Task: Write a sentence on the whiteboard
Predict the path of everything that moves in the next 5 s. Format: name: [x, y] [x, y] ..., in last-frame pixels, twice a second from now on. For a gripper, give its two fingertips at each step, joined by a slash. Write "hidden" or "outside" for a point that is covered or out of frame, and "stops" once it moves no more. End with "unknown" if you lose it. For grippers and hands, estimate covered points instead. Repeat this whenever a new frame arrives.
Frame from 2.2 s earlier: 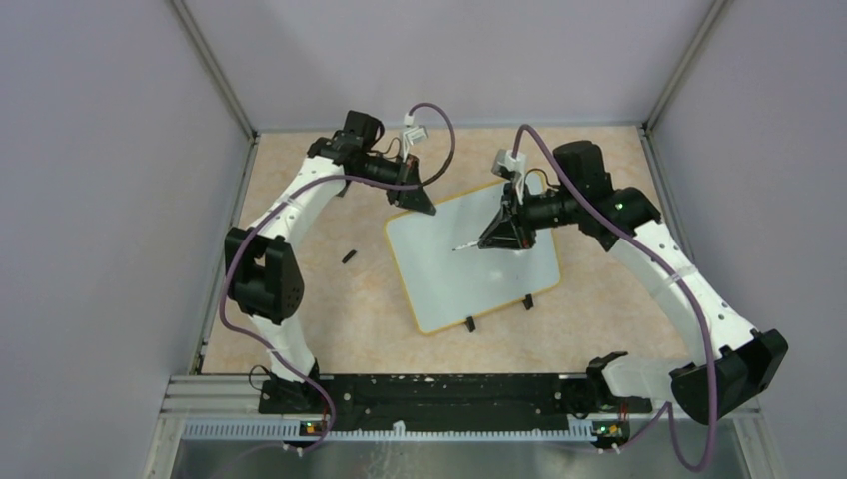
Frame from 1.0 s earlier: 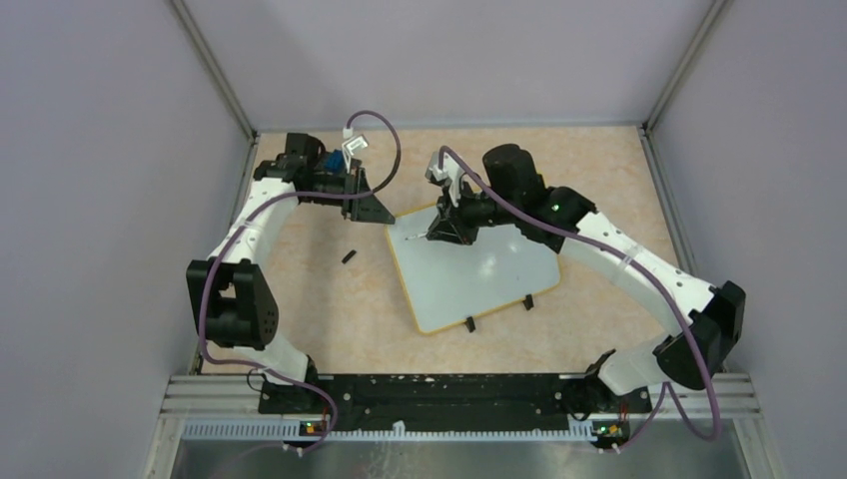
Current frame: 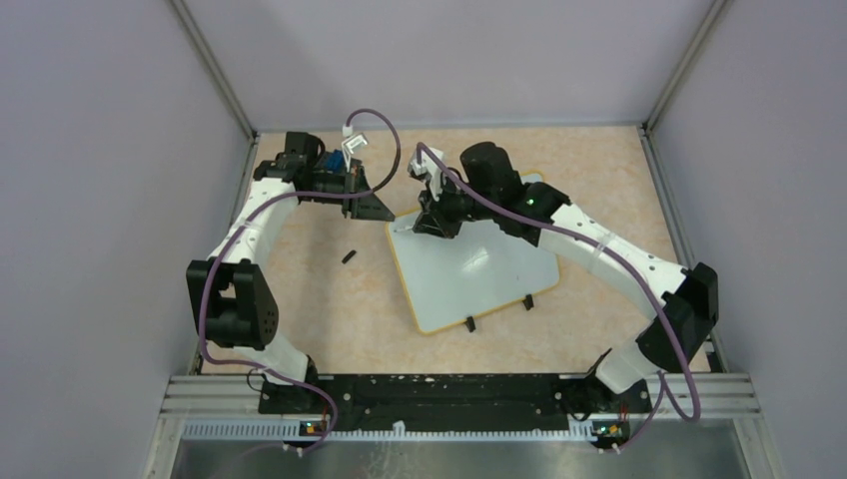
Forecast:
white marker pen: [414, 229] [416, 226] [426, 238] [427, 229] [429, 221] [429, 220] [426, 236] [427, 243] [430, 254] [431, 257] [431, 241]
robot's right gripper: [414, 227]/[415, 226] [416, 224]/[417, 223] [425, 236]/[426, 235] [426, 232]/[427, 231] [429, 217]/[430, 216] [429, 218]/[430, 216] [425, 238]/[426, 236] [425, 238]/[426, 237] [430, 252]/[431, 250] [432, 257]/[432, 255] [432, 239]/[433, 237]

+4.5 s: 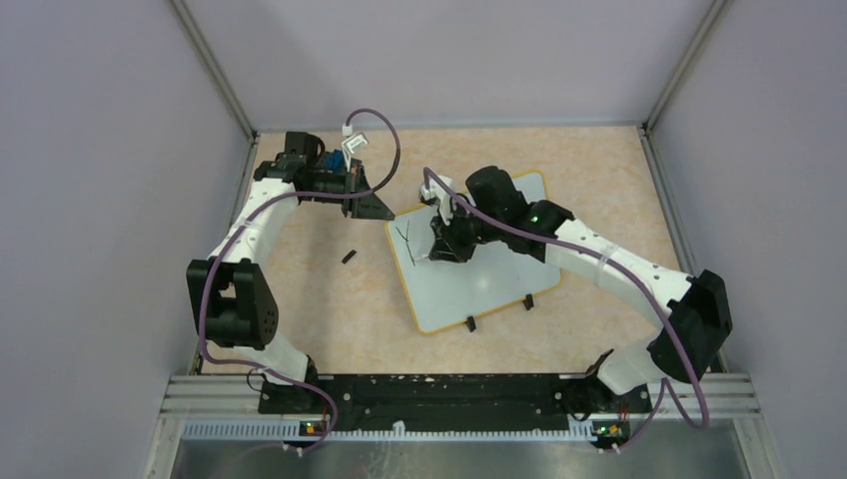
white marker pen: [431, 257] [431, 241] [431, 240] [431, 244] [436, 250] [440, 250] [440, 242] [437, 239] [432, 239] [434, 239] [440, 237]
robot's right gripper: [431, 254]/[432, 252] [432, 238]/[433, 237] [433, 236]/[434, 235] [432, 240]/[432, 238] [436, 249]/[436, 248] [441, 247]/[442, 246] [441, 237]/[441, 236] [437, 236]/[438, 235] [432, 237]/[433, 236] [436, 234]/[436, 233] [441, 235]/[441, 234]

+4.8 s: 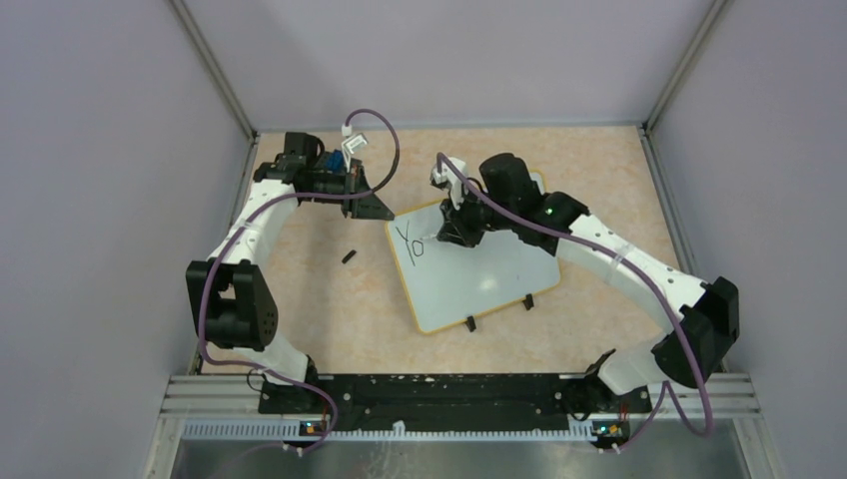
white marker pen: [439, 237] [442, 239] [444, 242] [448, 246] [453, 238] [453, 232] [453, 239] [455, 245] [458, 245] [464, 237] [469, 229]
robot's right gripper: [439, 234]/[440, 233] [443, 233]/[443, 232] [445, 242]/[446, 241] [450, 244]/[450, 243] [454, 236]/[454, 235] [454, 229]/[454, 227] [452, 236]/[453, 235] [454, 241]/[455, 240] [458, 244]/[459, 243] [466, 233]/[466, 232] [473, 225]/[473, 225]

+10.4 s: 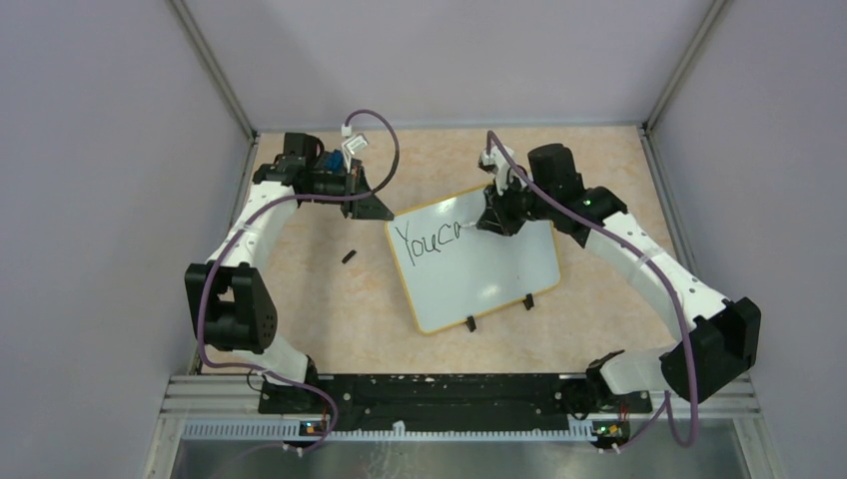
white marker pen: [478, 225] [482, 233] [482, 226] [482, 223] [482, 228] [483, 232] [484, 222] [489, 222] [491, 235] [496, 230] [504, 221]
robot's right gripper: [479, 223]/[480, 222] [482, 232]/[483, 231] [484, 220]/[484, 219] [484, 218]/[484, 217] [484, 232]/[485, 231] [484, 228]/[485, 227] [486, 218]/[487, 217] [490, 222]/[491, 221] [492, 234]/[492, 233] [500, 226]/[500, 225] [505, 218]/[506, 217]

